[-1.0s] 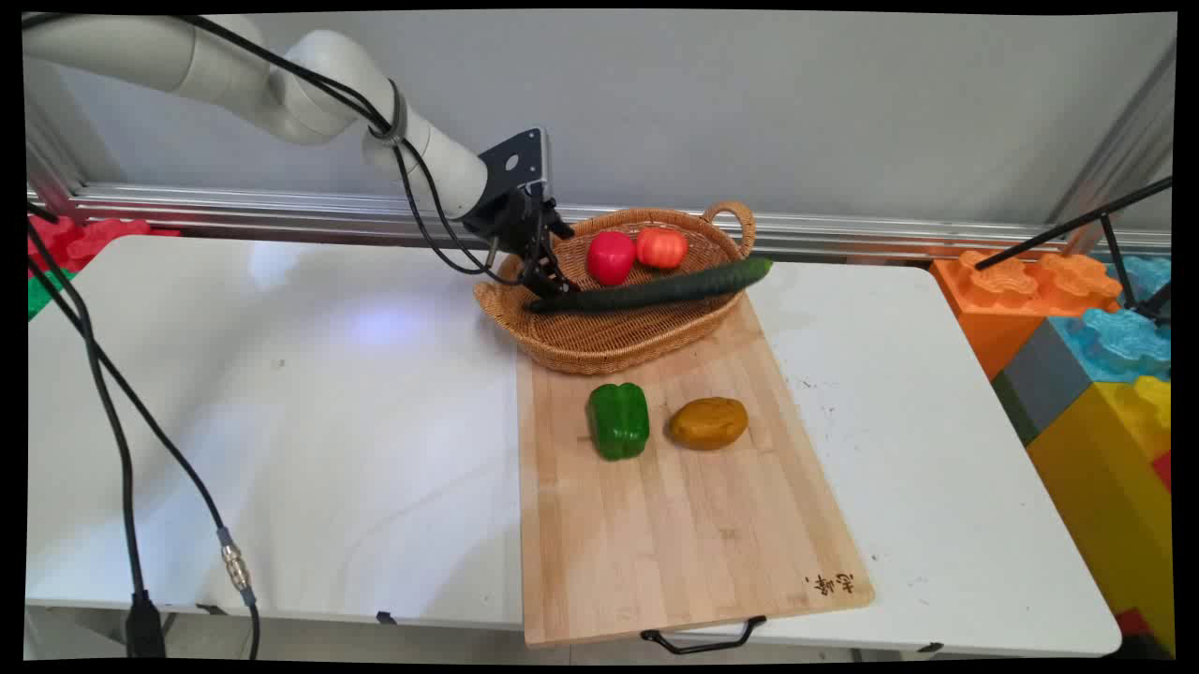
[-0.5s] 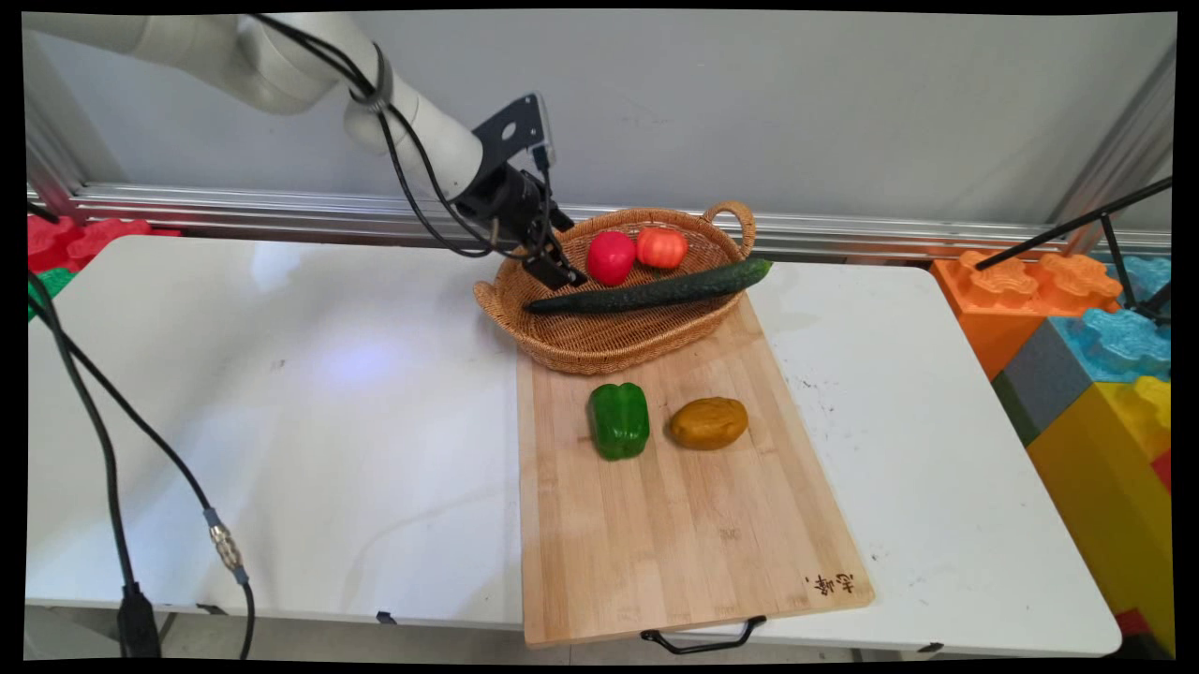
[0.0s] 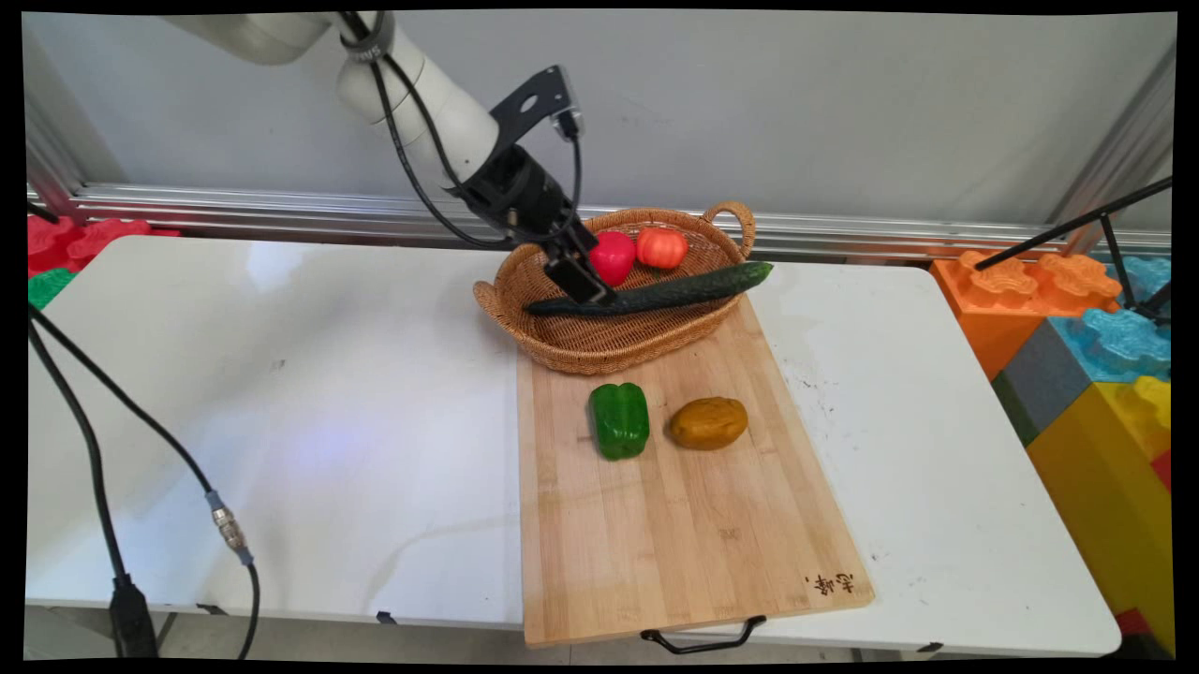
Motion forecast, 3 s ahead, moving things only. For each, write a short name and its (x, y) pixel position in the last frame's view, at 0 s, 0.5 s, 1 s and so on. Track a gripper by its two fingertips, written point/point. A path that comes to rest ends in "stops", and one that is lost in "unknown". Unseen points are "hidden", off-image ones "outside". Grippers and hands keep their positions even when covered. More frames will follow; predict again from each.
yellow-brown potato: (708, 423) (708, 423) (708, 423) (708, 423) (707, 422) (687, 377) (661, 318)
robot gripper: (605, 305)/(598, 249) (665, 351)/(654, 293) (713, 409)/(699, 345) (727, 443)/(712, 381) (722, 447)/(710, 397) (702, 399)/(691, 357) (678, 336)/(669, 297)

